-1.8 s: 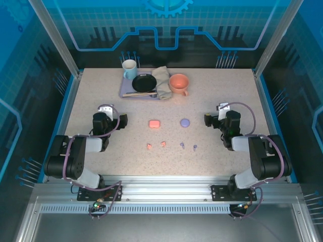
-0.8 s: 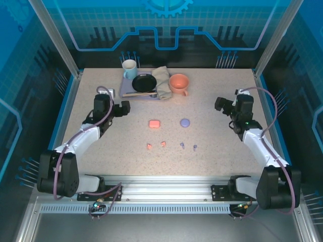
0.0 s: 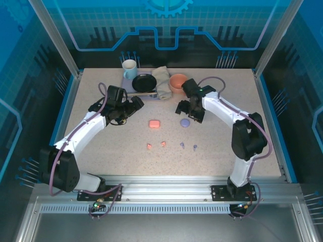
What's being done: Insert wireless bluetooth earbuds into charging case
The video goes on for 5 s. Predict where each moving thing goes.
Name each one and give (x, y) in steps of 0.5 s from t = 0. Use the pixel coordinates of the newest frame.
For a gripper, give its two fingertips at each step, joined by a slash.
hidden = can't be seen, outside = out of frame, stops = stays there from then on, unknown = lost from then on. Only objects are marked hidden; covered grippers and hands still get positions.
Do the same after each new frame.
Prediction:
robot's left gripper: (127, 115)/(141, 106) (137, 116)/(151, 106) (143, 114)/(157, 105) (146, 114)/(161, 106) (148, 114)/(163, 106) (150, 113)/(164, 106) (151, 114)/(165, 106) (152, 114)/(167, 106) (165, 119)/(177, 112) (177, 123)/(187, 117) (181, 122)/(190, 117)
robot's right gripper: (182, 112)/(195, 119) (182, 116)/(195, 122) (180, 118)/(192, 123) (181, 118)/(191, 123) (181, 119)/(191, 123) (182, 119)/(191, 124) (181, 120)/(190, 124) (182, 121)/(189, 124) (188, 120)/(194, 125) (190, 117)/(195, 123) (190, 116)/(195, 123)

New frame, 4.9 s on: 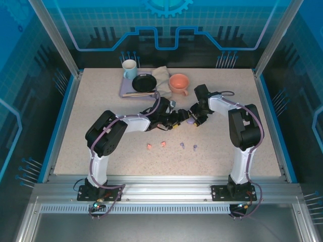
robot's right gripper: (191, 116)/(195, 122) (190, 115)/(196, 123) (188, 116)/(195, 123) (189, 118)/(195, 123) (190, 117)/(195, 123) (191, 116)/(196, 121) (191, 114)/(197, 121) (188, 110)/(198, 118) (188, 114)/(199, 119) (184, 117)/(195, 121) (182, 115)/(194, 118)

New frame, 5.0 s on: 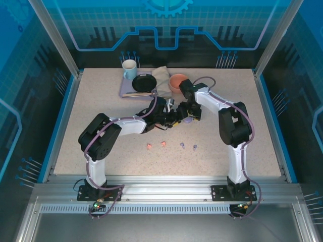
robot's left gripper: (181, 120)/(190, 115) (177, 117)/(185, 112) (176, 116)/(184, 111) (176, 116)/(184, 111) (176, 116)/(184, 111) (176, 116)/(184, 111) (176, 116)/(184, 111) (176, 116)/(184, 111) (174, 121)/(182, 116) (174, 126)/(182, 121) (182, 123)/(188, 119)
robot's right gripper: (182, 115)/(194, 118) (181, 111)/(193, 111) (182, 117)/(194, 115) (183, 119)/(194, 118) (183, 120)/(191, 120) (183, 120)/(193, 122) (182, 120)/(192, 121) (183, 120)/(192, 122) (187, 121)/(194, 124) (190, 117)/(196, 121) (187, 115)/(193, 120)

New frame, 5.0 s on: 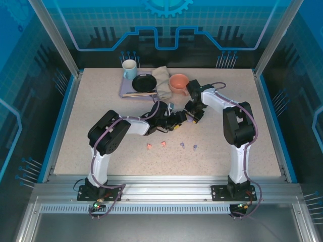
robot's left gripper: (182, 123)/(188, 119) (186, 122)/(191, 118) (188, 120)/(192, 117) (188, 119)/(193, 115) (188, 118)/(193, 114) (187, 118)/(191, 115) (188, 118)/(190, 115) (187, 117)/(192, 113) (186, 117)/(191, 114) (189, 117)/(191, 116) (189, 117)/(191, 116)

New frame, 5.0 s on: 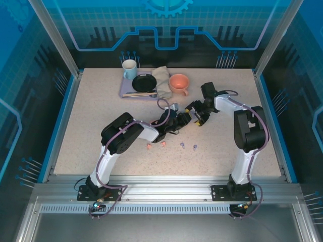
purple round charging case: (191, 116) (185, 110) (184, 110) (184, 111) (183, 111) (184, 110) (186, 107) (186, 107) (187, 106) (187, 105) (186, 102)
robot's left gripper: (189, 117)/(191, 116) (184, 112)/(186, 111) (183, 111)/(185, 111) (183, 112)/(184, 111) (183, 112)/(184, 111) (184, 110)/(185, 109) (185, 108)/(187, 107) (186, 108)/(187, 108) (186, 107)/(187, 107) (186, 107)/(187, 106) (183, 109)/(188, 107)
robot's right gripper: (189, 111)/(196, 122) (201, 103)/(208, 113) (192, 105)/(198, 112) (188, 107)/(194, 112) (190, 114)/(196, 120) (193, 111)/(197, 115) (193, 111)/(195, 114) (193, 107)/(195, 110) (191, 107)/(193, 109) (191, 107)/(191, 107) (192, 101)/(192, 101)

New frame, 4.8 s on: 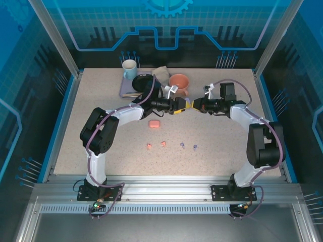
purple round charging case: (187, 103) (184, 102) (178, 105) (177, 108) (176, 108) (176, 109) (175, 112) (168, 111) (169, 109) (168, 117) (167, 112)
robot's left gripper: (186, 108)/(190, 106) (174, 103)/(181, 101) (172, 107)/(177, 107) (172, 112)/(176, 112) (174, 113)/(177, 112) (175, 113)/(177, 112) (175, 114)/(176, 113) (166, 115)/(168, 117) (170, 111)/(173, 113) (170, 117)/(172, 120) (169, 113)/(171, 115)
robot's right gripper: (191, 105)/(191, 105) (192, 103)/(192, 103) (186, 103)/(186, 103) (184, 105)/(184, 105) (179, 105)/(179, 105) (179, 106)/(179, 106) (181, 103)/(186, 102) (196, 104)/(203, 106) (189, 130)/(197, 132) (186, 137)/(194, 138) (185, 129)/(193, 130)

